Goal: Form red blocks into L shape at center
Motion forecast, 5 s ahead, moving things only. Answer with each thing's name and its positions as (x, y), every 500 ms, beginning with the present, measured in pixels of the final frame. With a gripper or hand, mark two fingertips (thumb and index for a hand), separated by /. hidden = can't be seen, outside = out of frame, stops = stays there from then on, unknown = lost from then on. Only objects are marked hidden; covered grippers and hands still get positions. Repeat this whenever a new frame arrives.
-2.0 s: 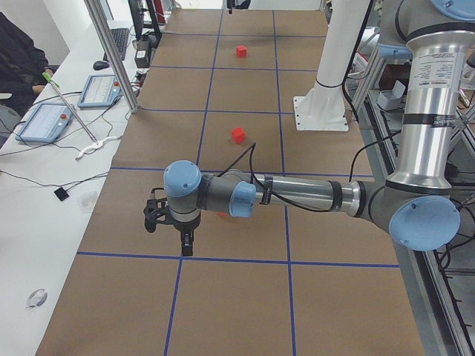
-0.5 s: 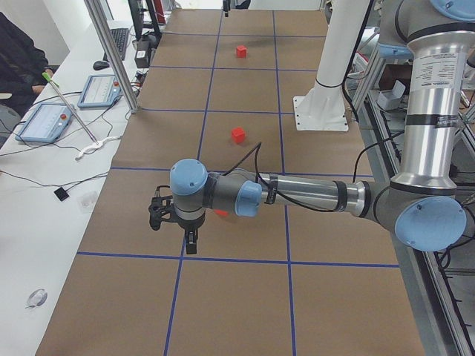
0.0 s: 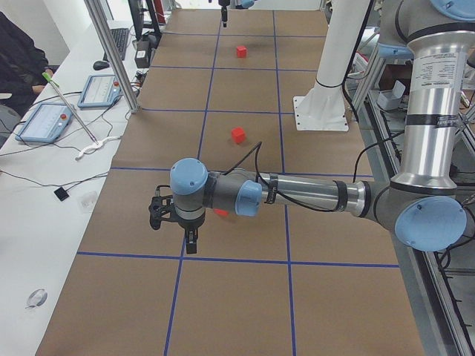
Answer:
red block: (241, 51) (241, 51) (241, 51) (241, 51) (241, 51) (241, 51) (239, 52) (233, 54) (232, 72) (233, 92) (235, 101)
robot's right gripper: (225, 29)/(224, 23) (228, 38)/(225, 32) (236, 46)/(231, 40) (240, 50)/(234, 44) (243, 53)/(237, 47) (243, 55)/(238, 49) (241, 53)/(238, 49) (232, 54)/(230, 50) (230, 76)/(231, 71) (233, 95)/(234, 90) (233, 105)/(235, 100)

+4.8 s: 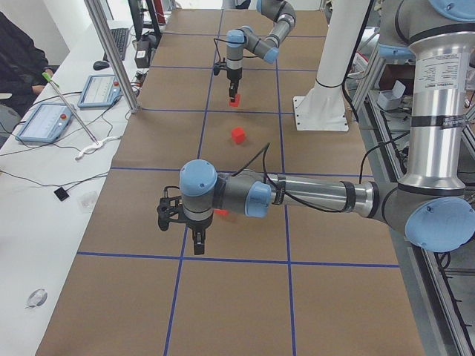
robot's left gripper: (199, 249)/(199, 223) (199, 250)/(199, 223) (200, 250)/(200, 223) (199, 249)/(200, 223) (201, 242)/(202, 215) (206, 218)/(208, 193) (215, 170)/(213, 150) (230, 135)/(225, 120) (246, 131)/(238, 119) (246, 137)/(238, 126) (244, 137)/(236, 126)
robot's right gripper: (232, 103)/(234, 98) (235, 108)/(237, 103) (237, 109)/(238, 104) (237, 110)/(238, 105) (237, 111)/(239, 102) (235, 97)/(237, 88) (225, 63)/(227, 56) (219, 48)/(221, 41) (215, 39)/(218, 32) stops

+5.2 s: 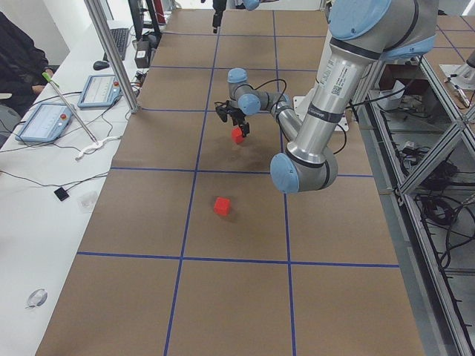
red block: (238, 135) (238, 135) (238, 135) (237, 132) (231, 121) (223, 111) (218, 106) (220, 107) (221, 106) stops
robot's left gripper: (243, 137)/(235, 126) (241, 139)/(233, 128) (238, 142)/(231, 131) (237, 142)/(232, 135) (229, 129)/(226, 122) (216, 118)/(217, 112) (212, 111)/(213, 105) (215, 111)/(217, 105) (217, 110)/(218, 104) stops

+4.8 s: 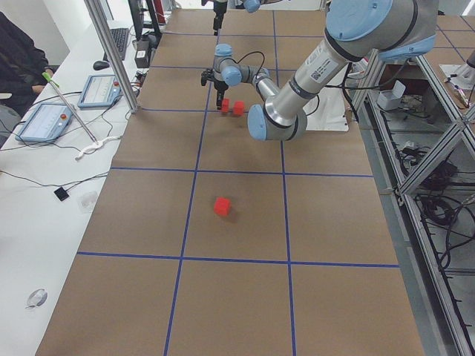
red block: (224, 105) (226, 105) (229, 106) (232, 107) stops
robot's left gripper: (219, 110)/(220, 104) (221, 110)/(223, 104) (224, 113)/(225, 107) (226, 114)/(228, 108) (230, 113)/(231, 107) (231, 113)/(232, 107) (231, 113)/(232, 107) (231, 113)/(232, 106) (231, 110)/(233, 100) (230, 115)/(232, 103) (225, 149)/(228, 134)

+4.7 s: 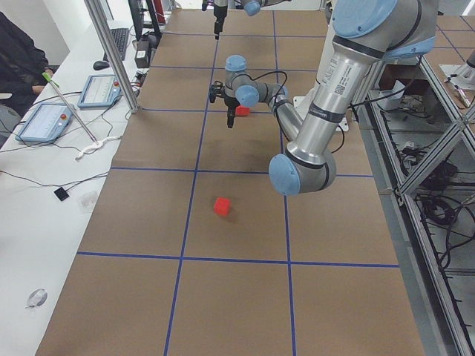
red block: (222, 206) (222, 206) (222, 206) (222, 206) (222, 206) (222, 206) (221, 200) (218, 183) (214, 166) (216, 149) (225, 132)
robot's left gripper: (230, 128)/(232, 114) (222, 164)/(225, 148) (213, 187)/(221, 171) (212, 204)/(220, 188) (216, 209)/(222, 192) (215, 210)/(221, 194) (214, 212)/(220, 197) (209, 206)/(213, 196) (204, 186)/(202, 177) (216, 147)/(208, 141) (231, 122)/(222, 120)

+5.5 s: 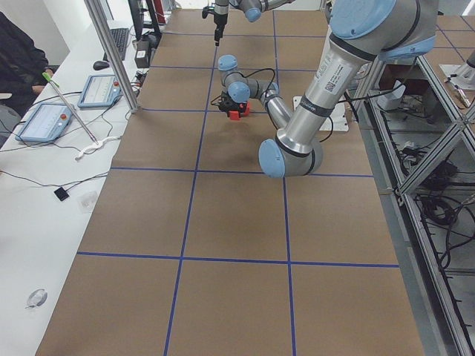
human hand on the left: outside outside (36, 79)/(40, 83) (32, 70)/(36, 73) (24, 53)/(28, 56) (20, 48)/(25, 51) (19, 48)/(23, 51) (16, 51)/(20, 55) (13, 55)/(17, 59) outside outside
human hand on the right: outside outside (22, 59)/(21, 67) (18, 56)/(17, 63) (12, 49)/(11, 54) (9, 47)/(8, 51) (8, 46)/(7, 49) (14, 57)/(16, 60) (22, 70)/(27, 75) outside outside

